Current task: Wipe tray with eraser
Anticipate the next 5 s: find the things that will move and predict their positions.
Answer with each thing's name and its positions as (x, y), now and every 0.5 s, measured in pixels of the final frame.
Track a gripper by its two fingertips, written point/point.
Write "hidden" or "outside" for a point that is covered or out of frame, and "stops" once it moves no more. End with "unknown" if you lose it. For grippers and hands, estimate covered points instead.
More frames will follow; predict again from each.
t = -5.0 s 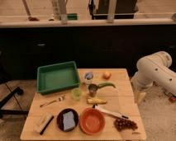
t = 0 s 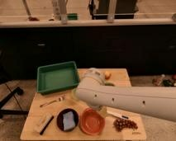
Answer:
robot's right gripper: (105, 116)/(87, 101) (96, 115)/(78, 102) (91, 114)/(72, 103) (84, 114)/(64, 105) (78, 116)/(58, 108) (73, 117)/(52, 111) (68, 119)/(46, 114) (63, 120)/(41, 117) (56, 121)/(34, 119) (52, 120)/(30, 119) (48, 120)/(26, 121)

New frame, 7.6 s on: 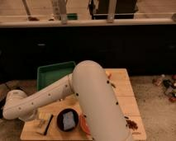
robot's right gripper: (47, 119)/(26, 122) (47, 120)/(26, 121) (49, 121)/(30, 119) (52, 122)/(33, 118) (50, 121)/(36, 119) (44, 119)/(40, 118) (45, 118)/(39, 117) (49, 119)/(32, 116) (49, 119)/(30, 116) (50, 119)/(31, 116) (52, 121)/(33, 118)

